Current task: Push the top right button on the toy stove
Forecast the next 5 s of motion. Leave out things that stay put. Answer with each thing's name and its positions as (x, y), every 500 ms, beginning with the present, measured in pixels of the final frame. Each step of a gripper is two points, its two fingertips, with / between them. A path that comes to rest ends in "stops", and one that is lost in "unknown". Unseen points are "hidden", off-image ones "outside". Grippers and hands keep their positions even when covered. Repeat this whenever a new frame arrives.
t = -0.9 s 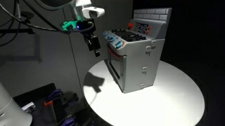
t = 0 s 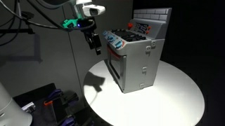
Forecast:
black robot gripper: (99, 55)/(97, 53) (107, 45)/(105, 44) (115, 35)/(113, 34) (126, 31)/(123, 30) (137, 27)/(135, 27) (146, 26)/(143, 26) (151, 27)/(148, 27) (152, 29)/(150, 28) (153, 29)/(150, 29) stops

